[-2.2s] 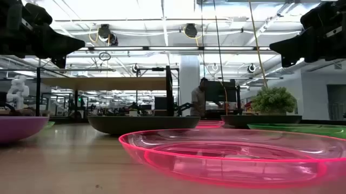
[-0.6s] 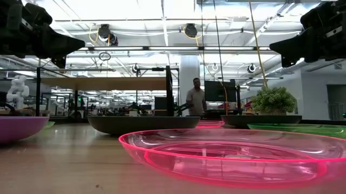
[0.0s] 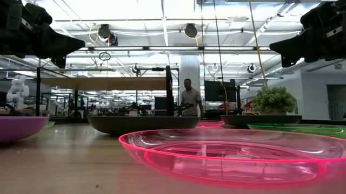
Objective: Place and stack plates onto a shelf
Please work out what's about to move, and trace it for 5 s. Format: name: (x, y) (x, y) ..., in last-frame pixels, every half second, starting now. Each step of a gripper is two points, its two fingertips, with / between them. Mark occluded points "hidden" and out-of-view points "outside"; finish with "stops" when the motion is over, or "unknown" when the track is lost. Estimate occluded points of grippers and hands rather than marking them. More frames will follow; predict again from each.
robot's left gripper: (84, 44)/(84, 44) (84, 44)/(84, 44) (84, 44)/(84, 44) (84, 44)/(84, 44) (84, 44)/(84, 44) (84, 44)/(84, 44) (84, 44)/(84, 44) (84, 44)/(84, 43) (84, 30)/(83, 30) outside outside
robot's right gripper: (271, 52)/(271, 52) (271, 53)/(271, 53) (271, 53)/(271, 53) (270, 41)/(270, 41) (260, 8)/(260, 8) outside outside outside (240, 9)/(240, 9) (241, 19)/(241, 19) (245, 22)/(245, 22)

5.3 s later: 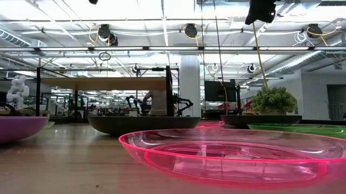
black plate: (261, 121) (261, 121) (261, 121) (261, 121) (261, 121) (261, 121) (261, 121) (261, 121) (261, 121) (260, 119) (251, 101)
robot's left gripper: outside (152, 41)/(152, 41) (143, 73)/(144, 72) (135, 79)/(135, 79) (141, 61)/(141, 61) (141, 53)/(141, 52) (139, 47)/(139, 47) (136, 43)/(136, 43) (136, 43)/(136, 43) (136, 44)/(137, 43) (136, 47)/(137, 47)
robot's right gripper: (247, 24)/(247, 24) (256, 28)/(256, 28) (257, 27)/(257, 27) (255, 29)/(255, 29) (268, 41)/(268, 41) (300, 69)/(300, 69) (298, 103)/(304, 103) (294, 114)/(306, 114) (297, 119)/(301, 119) (295, 114)/(295, 114) (287, 101)/(287, 101)

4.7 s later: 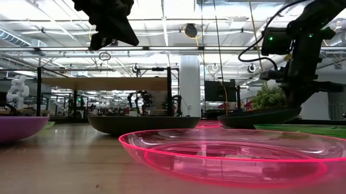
black plate: (259, 118) (246, 89) (229, 54) (211, 23) (201, 10) (199, 11) (200, 13) (199, 14) (198, 13) (197, 12) (196, 11)
robot's left gripper: (137, 45)/(137, 44) (138, 48)/(139, 46) (159, 23)/(164, 10) (158, 3)/outside outside outside (170, 0)/outside (169, 7)/(173, 5) (169, 9)/(173, 7) (169, 11)/(170, 10) (169, 11)/(169, 11)
robot's right gripper: (292, 109)/(292, 109) (278, 90)/(278, 90) (254, 57)/(254, 57) (231, 25)/(231, 25) (219, 14)/(219, 14) (219, 14)/(219, 14) (220, 16)/(220, 16) (220, 16)/(220, 16) (220, 16)/(220, 16) (217, 13)/(220, 16) (213, 2)/(219, 13)

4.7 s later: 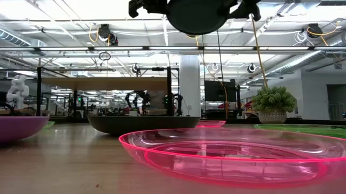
black plate: (197, 12) (196, 10) (173, 10) (151, 14) (127, 32) (109, 46) (103, 51) (101, 59) (99, 66) (95, 69) (91, 71)
robot's left gripper: (170, 10)/(170, 10) (168, 11)/(169, 11) (153, 9)/(153, 9) (124, 12)/(124, 12) (96, 34)/(97, 34) (78, 41)/(79, 41) (84, 48)/(85, 48) (72, 53)/(73, 53) (72, 63)/(73, 63) (67, 67)/(69, 67) (64, 67)/(66, 67)
robot's right gripper: (216, 11)/(222, 18) outside/(219, 11) outside/(219, 10) outside/(218, 9) outside/(217, 7) outside/(217, 7) outside/(217, 7) outside/(217, 7) outside/(217, 8) outside/(217, 8) outside/(217, 11)

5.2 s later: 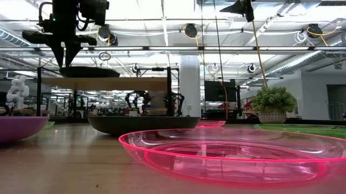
robot's left gripper: (61, 67)/(67, 66) (60, 62)/(70, 61) (91, 45)/(98, 41) (118, 53)/(121, 52) (132, 67)/(132, 67) (125, 72)/(125, 71) (117, 73)/(118, 73) (114, 73)/(114, 73) (116, 54)/(116, 54) (115, 42)/(115, 42) (116, 35)/(116, 35)
robot's right gripper: outside/(217, 11) outside/(217, 11) outside/(217, 11) outside/(218, 13) outside/(218, 13) outside/(218, 13) outside/(218, 13) outside/(218, 13) outside/(218, 16) (214, 12)/(222, 28) (225, 15)/(236, 32)

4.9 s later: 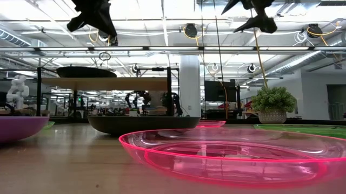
transparent green plate: (310, 132) (310, 132) (310, 132) (310, 132) (310, 132) (309, 132) (307, 132) (302, 130) (265, 102) (230, 62) (206, 36)
robot's left gripper: (116, 36)/(116, 36) (114, 28)/(114, 28) (102, 12)/(102, 11) (92, 13)/(92, 13) (97, 15)/(97, 15) (96, 15)/(96, 14) (96, 15)/(96, 14) (96, 15)/(96, 15) (95, 21)/(95, 21) (87, 37)/(88, 37) (95, 43)/(95, 43)
robot's right gripper: (222, 15)/(232, 31) (252, 15)/(263, 34) (291, 52)/(306, 64) (312, 96)/(329, 104) (318, 116)/(331, 123) (322, 124)/(332, 129) (325, 126)/(329, 129) (319, 124)/(319, 124) (295, 109)/(295, 109) (262, 74)/(262, 74) (232, 44)/(232, 44)

